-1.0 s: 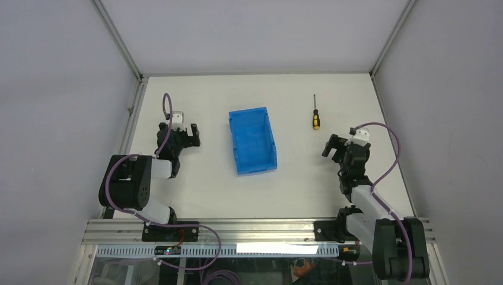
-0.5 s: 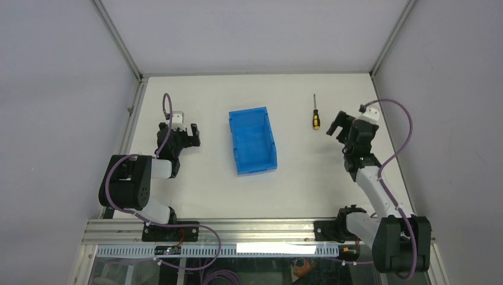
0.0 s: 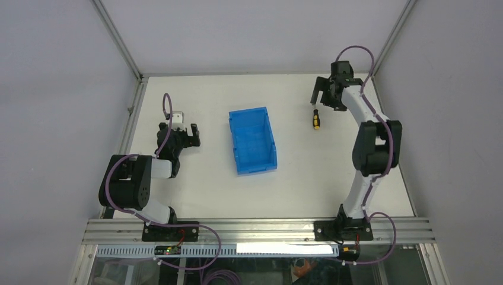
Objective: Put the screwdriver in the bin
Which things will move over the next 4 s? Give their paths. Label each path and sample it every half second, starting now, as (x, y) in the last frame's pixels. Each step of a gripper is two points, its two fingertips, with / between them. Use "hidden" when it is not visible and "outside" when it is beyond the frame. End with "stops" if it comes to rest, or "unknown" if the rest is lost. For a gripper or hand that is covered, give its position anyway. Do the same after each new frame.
black and yellow screwdriver: (316, 114) (316, 114) (305, 102) (286, 103) (261, 131) (252, 146) (252, 148) (256, 147) (256, 147)
robot's right gripper: (314, 103)/(334, 108) (311, 122)/(320, 123) (314, 118)/(319, 118) (280, 109)/(286, 109) (256, 138)/(262, 138) (252, 155)/(257, 154) (250, 157)/(258, 156) (245, 138)/(260, 135) (313, 113)/(339, 117)

